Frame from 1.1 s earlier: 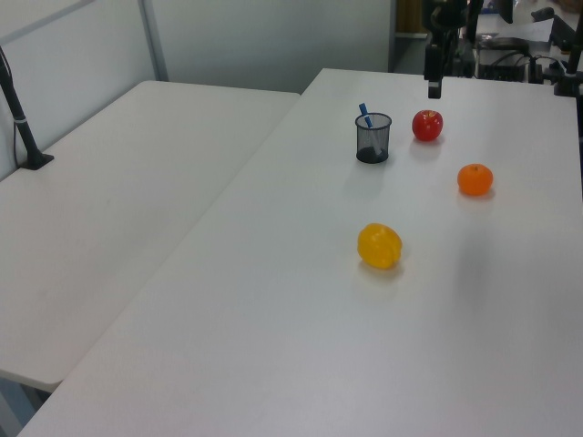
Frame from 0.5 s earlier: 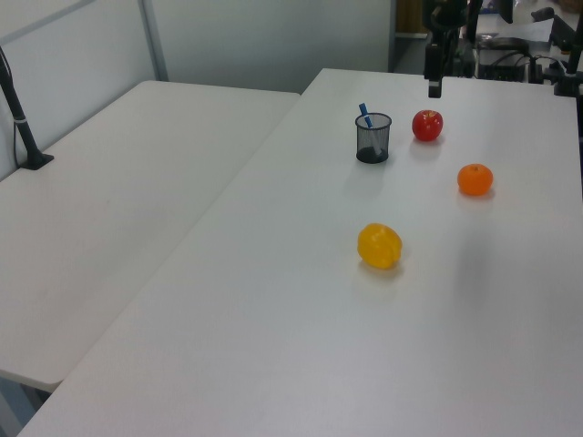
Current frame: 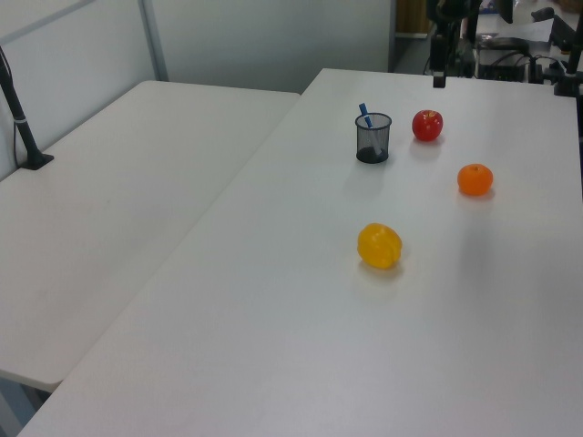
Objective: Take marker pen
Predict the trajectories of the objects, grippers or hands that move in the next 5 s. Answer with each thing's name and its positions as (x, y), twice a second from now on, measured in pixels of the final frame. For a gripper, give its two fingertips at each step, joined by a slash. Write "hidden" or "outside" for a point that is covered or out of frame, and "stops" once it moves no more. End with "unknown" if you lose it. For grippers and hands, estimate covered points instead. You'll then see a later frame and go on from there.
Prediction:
blue and white marker pen: (372, 130) (372, 130) (372, 130) (372, 130) (372, 130) (372, 130) (372, 130) (369, 132) (367, 130) (364, 109) (360, 86)
gripper: (448, 65)/(438, 86) (438, 59)/(426, 78) (409, 66)/(393, 83) (386, 76)/(366, 91) (378, 92)/(358, 106) (367, 102)/(354, 111) (364, 105)/(353, 112) (358, 109)/(353, 112) (357, 108)/(353, 110) (353, 84)/(349, 86) (352, 54)/(348, 57)

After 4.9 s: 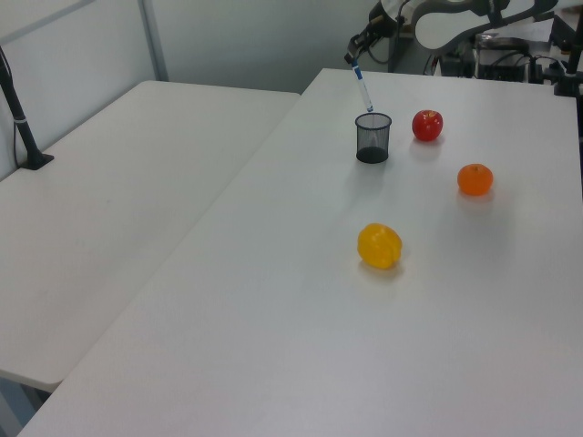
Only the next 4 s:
blue and white marker pen: (361, 85) (359, 91) (392, 130) (423, 159) (426, 178) (420, 202) (410, 224) stops
gripper: (352, 57)/(348, 59) (346, 63)/(342, 65) (369, 106)/(365, 109) (396, 144)/(393, 149) (395, 166)/(392, 170) (391, 187)/(388, 191) (393, 179)/(383, 193) (393, 167)/(378, 189) (404, 117)/(392, 138)

